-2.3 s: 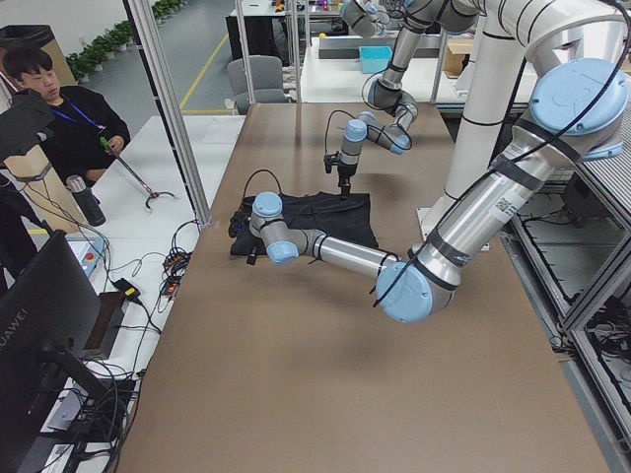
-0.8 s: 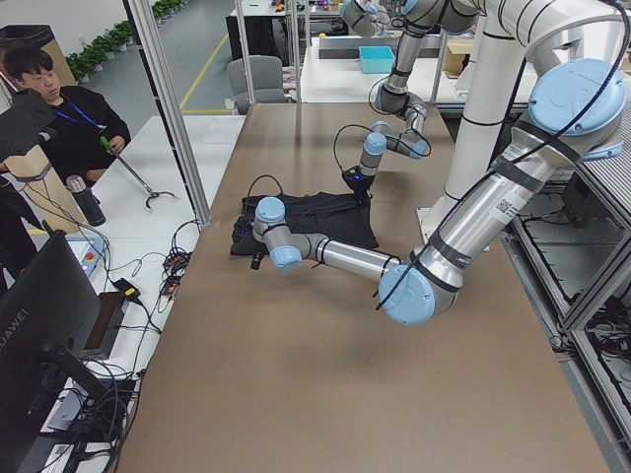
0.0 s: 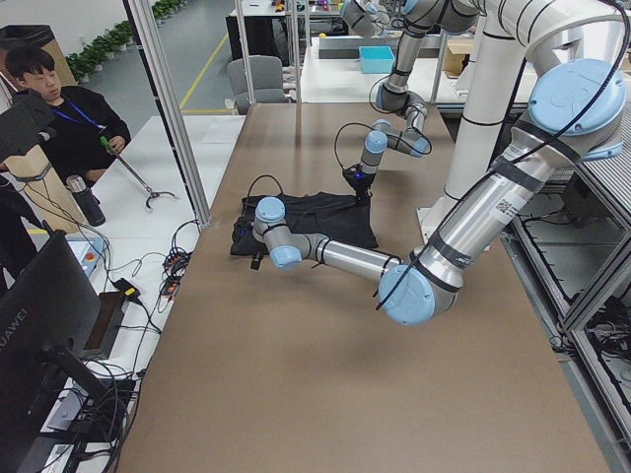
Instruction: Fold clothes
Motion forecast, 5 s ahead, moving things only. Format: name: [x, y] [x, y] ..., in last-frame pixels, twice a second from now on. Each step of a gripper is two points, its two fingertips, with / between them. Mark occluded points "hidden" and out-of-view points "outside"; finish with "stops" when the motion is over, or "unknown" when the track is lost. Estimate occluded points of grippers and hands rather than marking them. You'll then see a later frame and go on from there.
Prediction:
right gripper: [358, 204]/[362, 204] [359, 195]/[363, 195] [358, 192]/[363, 190] [356, 190]/[363, 187] [343, 197]/[350, 194] [335, 198]/[341, 197] [335, 194]/[341, 193] [336, 191]/[344, 187] [336, 192]/[344, 189] [336, 194]/[343, 192] [336, 196]/[343, 195]

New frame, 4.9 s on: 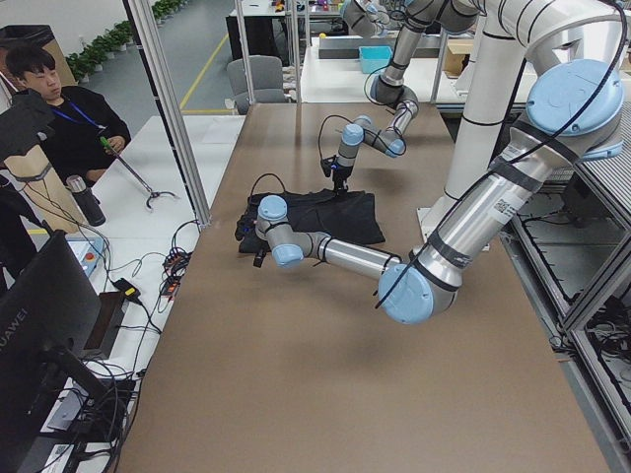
black shirt: [311, 220] [311, 220] [311, 220] [314, 217] [318, 215] [318, 214] stops
right gripper: [336, 196]/[343, 195] [336, 196]/[342, 196] [335, 196]/[340, 196] [333, 194]/[338, 194] [331, 193]/[336, 193] [328, 192]/[333, 192] [326, 193]/[330, 193] [322, 192]/[326, 192] [317, 190]/[321, 190] [313, 188]/[317, 188] [306, 185]/[310, 185]

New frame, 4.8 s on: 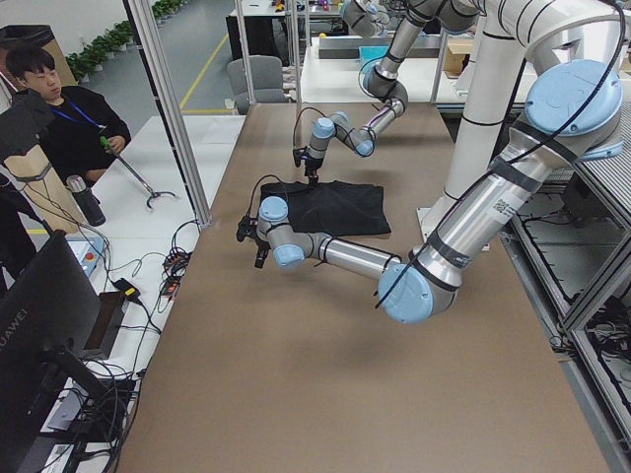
black shirt: [320, 210] [320, 210] [320, 210] [320, 210] [320, 210] [320, 210] [320, 210] [320, 212] [320, 220] [320, 228] [319, 233]
left gripper: [256, 267]/[260, 268] [257, 267]/[261, 268] [257, 266]/[261, 267] [267, 260]/[271, 261] [283, 251]/[287, 252] [298, 247]/[302, 248] [313, 242]/[317, 243] [323, 242]/[327, 243] [322, 251]/[326, 252] [320, 260]/[324, 261] [328, 263]/[334, 266]
right gripper: [311, 187]/[314, 187] [300, 182]/[305, 181] [290, 177]/[295, 176] [286, 175]/[291, 173] [286, 174]/[291, 171] [287, 174]/[292, 171] [287, 173]/[292, 170] [288, 173]/[293, 169] [289, 173]/[294, 169] [290, 173]/[295, 169] [302, 176]/[308, 172]

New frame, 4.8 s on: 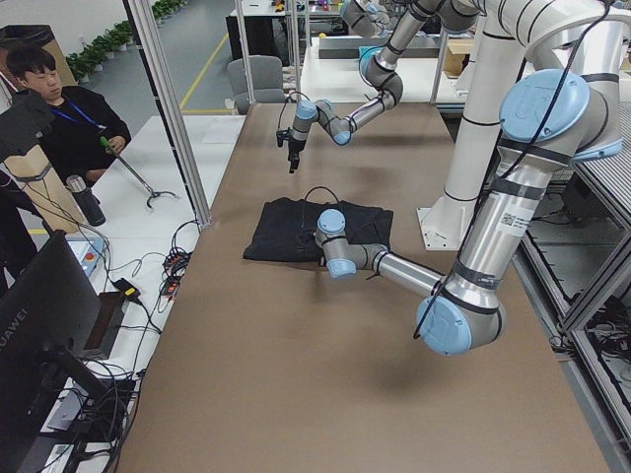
left gripper: [319, 265]/[323, 266] [337, 260]/[346, 266] [355, 256]/[369, 265] [367, 258]/[381, 268] [378, 261]/[392, 271] [386, 262]/[398, 271] [384, 256]/[395, 263] [383, 255]/[393, 261] [382, 255]/[390, 260] stops
right gripper: [291, 173]/[296, 169] [315, 179]/[322, 176] [339, 185]/[348, 182] [344, 187]/[354, 184] [346, 187]/[357, 185] [347, 187]/[359, 186] [348, 190]/[359, 189] [352, 196]/[362, 195] [356, 202]/[364, 202] [360, 207]/[366, 207] [362, 208]/[366, 208]

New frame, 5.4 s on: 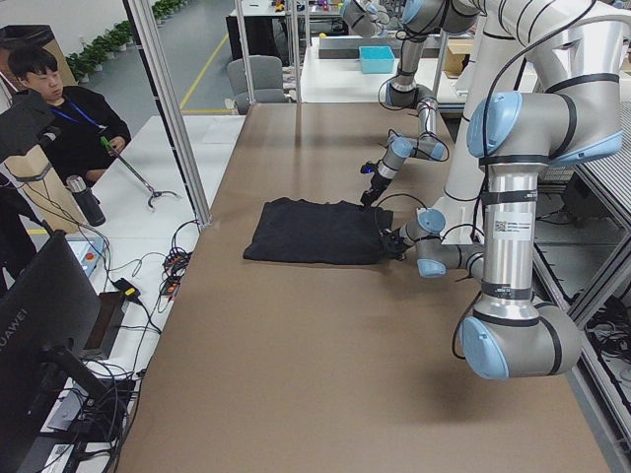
black shirt: [319, 233] [319, 233] [320, 232] [331, 227] [338, 224] [325, 225] [317, 226] stops
left gripper: [383, 255]/[387, 258] [383, 254]/[387, 257] [383, 250]/[387, 253] [387, 230]/[391, 233] [384, 213]/[388, 215] [350, 206]/[354, 208] [317, 208]/[321, 209] [300, 214]/[304, 215] [293, 218]/[296, 219] [285, 222]/[289, 223] [285, 224]/[289, 225]
right gripper: [363, 209]/[367, 209] [365, 208]/[369, 208] [368, 205]/[372, 205] [378, 190]/[381, 190] [381, 178]/[385, 178] [360, 179]/[364, 179] [340, 184]/[344, 185] [333, 187]/[337, 188] [333, 187]/[337, 188] [332, 187]/[336, 188] [329, 191]/[333, 192]

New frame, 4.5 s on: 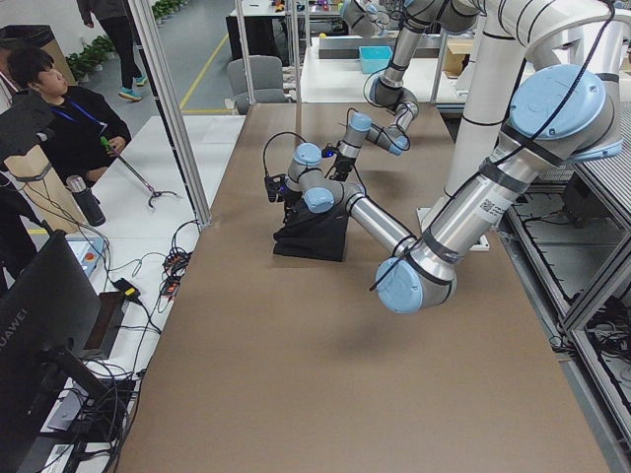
black shirt: [314, 228] [313, 228] [313, 228] [313, 229] [311, 229] [308, 229] [306, 230] [304, 230] [290, 235] stops
left gripper: [285, 223]/[289, 224] [285, 224]/[289, 225] [286, 225]/[290, 226] [286, 227]/[290, 228] [286, 227]/[290, 228] [283, 229]/[288, 230] [280, 231]/[286, 232] [278, 233]/[283, 234] [262, 235]/[270, 236] [253, 247]/[263, 249] [246, 259]/[256, 262]
right gripper: [332, 187]/[336, 188] [329, 191]/[333, 192] [325, 195]/[329, 196] [322, 200]/[326, 201] [287, 194]/[292, 196] [281, 191]/[287, 192] [277, 188]/[283, 187] [273, 185]/[280, 183] [273, 184]/[280, 182] [281, 174]/[287, 172] [290, 163]/[295, 161]

